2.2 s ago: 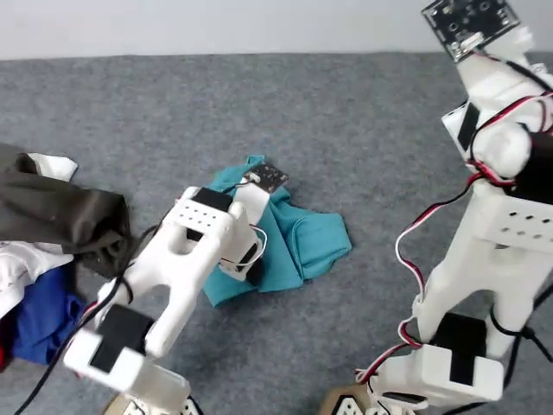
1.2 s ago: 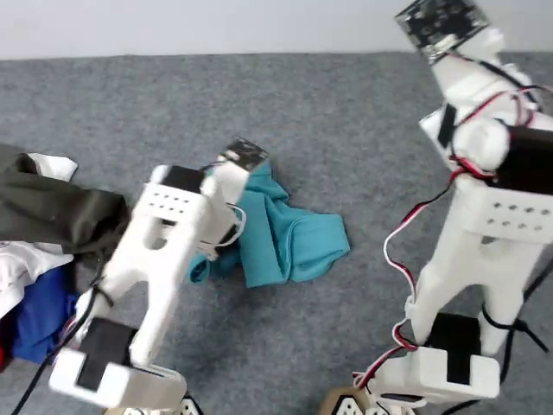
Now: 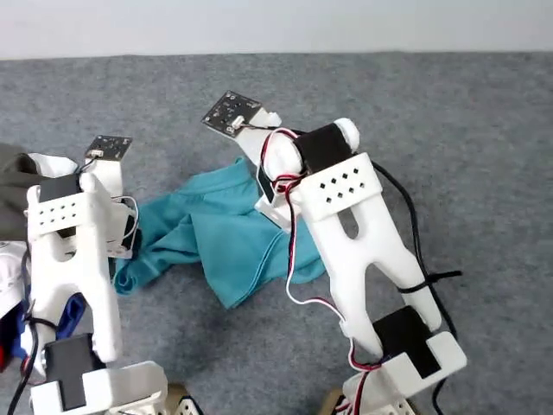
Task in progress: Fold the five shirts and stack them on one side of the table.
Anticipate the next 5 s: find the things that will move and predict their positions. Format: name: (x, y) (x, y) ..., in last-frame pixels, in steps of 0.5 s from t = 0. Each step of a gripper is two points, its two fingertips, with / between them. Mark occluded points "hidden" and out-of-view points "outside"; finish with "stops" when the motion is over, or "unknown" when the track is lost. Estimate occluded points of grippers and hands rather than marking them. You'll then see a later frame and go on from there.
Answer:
teal printed T-shirt: (235, 234) (234, 234) (233, 234) (233, 234) (232, 234) (205, 238) (200, 240) (202, 240) (202, 240) (202, 236) (213, 229)
left gripper: (126, 259)/(120, 258) (130, 259)/(117, 259) (128, 258)/(112, 258) (127, 257)/(106, 258) (118, 254)/(109, 255) (83, 239)/(76, 241) (76, 239)/(69, 241) (78, 242)/(71, 245) (78, 242)/(71, 245) (77, 241)/(70, 244) (73, 238)/(66, 240)
right gripper: (273, 227)/(284, 215) (273, 227)/(284, 216) (273, 227)/(284, 216) (273, 227)/(284, 216) (272, 227)/(283, 216) (251, 253)/(263, 238) (227, 287)/(239, 268) (211, 316)/(220, 297) (226, 311)/(229, 304) (268, 267)/(273, 261) (340, 212)/(346, 207)

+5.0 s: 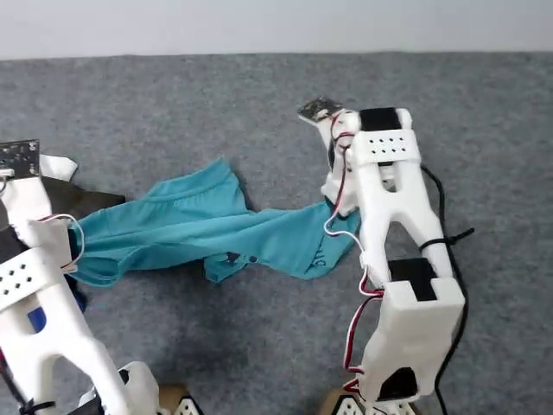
teal printed T-shirt: (213, 229) (200, 240) (202, 240) (202, 240) (202, 240) (202, 238) (206, 232) (215, 225) stops
left gripper: (73, 238)/(66, 240) (71, 238)/(64, 240) (90, 227)/(83, 228) (87, 229)/(80, 231) (82, 235)/(75, 238) (84, 237)/(77, 239) (87, 227)/(81, 229) (92, 208)/(85, 211) (94, 208)/(87, 210) (99, 212)/(92, 215) (101, 214)/(94, 216)
right gripper: (340, 212)/(346, 207) (333, 214)/(346, 201) (294, 241)/(307, 225) (272, 301)/(282, 283) (265, 298)/(271, 287) (271, 275)/(275, 269) (280, 231)/(284, 226) (291, 204)/(296, 199) (296, 218)/(304, 210) (294, 213)/(305, 202) (291, 220)/(302, 208)

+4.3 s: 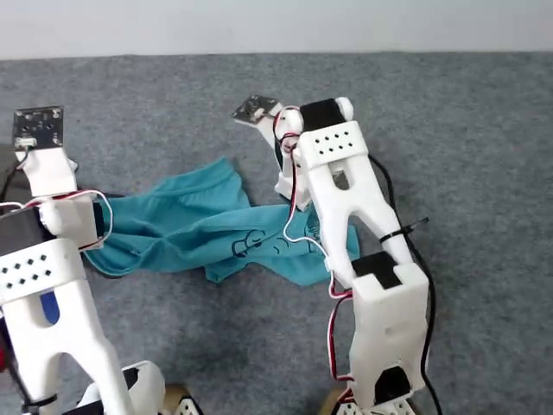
left gripper: (98, 212)/(91, 214) (100, 213)/(93, 216) (102, 214)/(95, 217) (104, 215)/(97, 218) (104, 215)/(97, 218) (104, 215)/(97, 218) (104, 215)/(97, 218) (104, 215)/(97, 218) (105, 218)/(99, 220) (108, 221)/(101, 224) (109, 221)/(102, 224)
right gripper: (296, 210)/(307, 200) (292, 217)/(303, 205) (289, 224)/(300, 211) (289, 222)/(298, 211) (294, 211)/(299, 205) (298, 218)/(304, 207) (282, 220)/(288, 205) (281, 208)/(285, 198) (276, 211)/(281, 199) (271, 220)/(277, 205) (274, 212)/(277, 204)

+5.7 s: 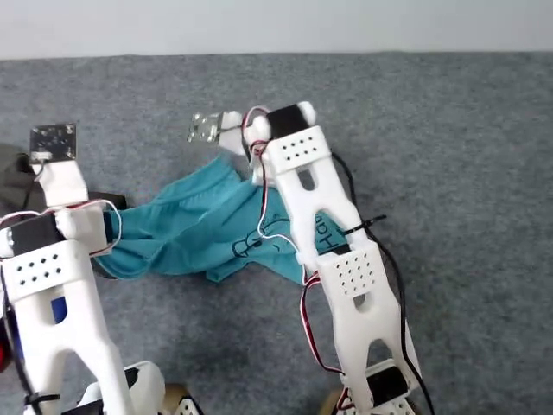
teal printed T-shirt: (223, 226) (249, 187) (270, 178) (283, 214) (292, 228) (291, 235) (291, 237) (293, 233) (294, 228) (294, 230) (291, 236)
left gripper: (108, 221)/(101, 224) (103, 150)/(94, 151) (129, 105)/(118, 104) (165, 212)/(157, 208) (197, 279)/(191, 276) (226, 304)/(221, 299) (241, 308)/(237, 302) (236, 283)/(230, 277) (230, 257)/(224, 253) (235, 258)/(228, 250) (254, 299)/(247, 283)
right gripper: (270, 187)/(272, 181) (321, 100)/(324, 94) (391, 102)/(396, 95) (398, 147)/(404, 141) (391, 160)/(396, 155) (398, 160)/(403, 155) stops

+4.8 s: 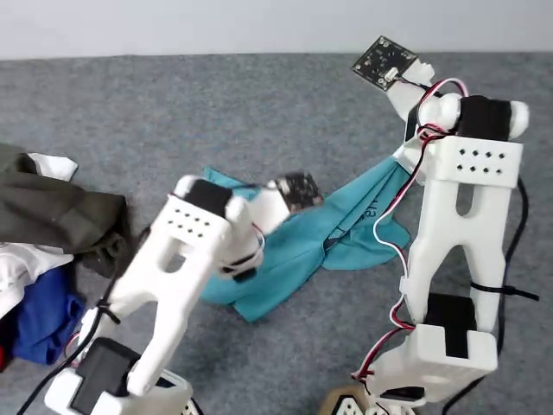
teal printed T-shirt: (291, 236) (291, 237) (291, 237) (291, 237) (291, 235) (291, 233) (291, 230) (281, 217) (268, 200) (259, 193) (264, 220)
left gripper: (247, 281)/(239, 268) (264, 326)/(259, 304) (264, 330)/(260, 309) (264, 334)/(260, 314) (263, 325)/(260, 309) (263, 309)/(260, 297) (262, 292)/(259, 285) (194, 227)/(186, 215) (109, 151)/(94, 130) (33, 102)/(17, 77) (3, 163)/(0, 150)
right gripper: (398, 161)/(404, 156) (397, 164)/(403, 159) (397, 164)/(403, 159) (397, 164)/(403, 159) (398, 164)/(403, 159) (398, 164)/(403, 159) (398, 163)/(403, 158) (438, 163)/(445, 157) (487, 163)/(496, 156) (532, 162)/(541, 156) (551, 164)/(551, 159)

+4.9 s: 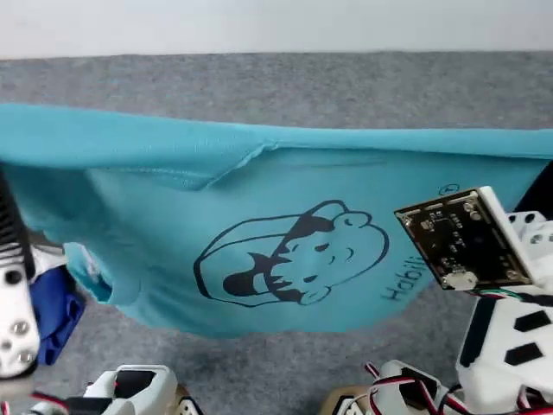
teal printed T-shirt: (264, 216) (268, 233) (268, 244) (273, 248) (283, 248) (293, 240) (288, 211) (285, 192) (282, 207) (280, 224) (288, 232)
left gripper: (0, 151)/(0, 138) (16, 207)/(0, 199) (13, 229)/(0, 222) (32, 204)/(16, 192) (85, 170)/(70, 159) (151, 141)/(143, 137) (169, 98)/(162, 95) (174, 77)/(167, 72) (186, 134)/(179, 130) (191, 182)/(185, 178) (199, 239)/(194, 234)
right gripper: (551, 162)/(551, 156) (551, 176)/(551, 170) (551, 189)/(551, 184) (544, 178)/(550, 173) (505, 162)/(515, 158) (448, 146)/(456, 142) (430, 102)/(438, 98) (416, 79)/(423, 74) (392, 117)/(398, 112) (388, 154)/(393, 149) (409, 172)/(414, 166)

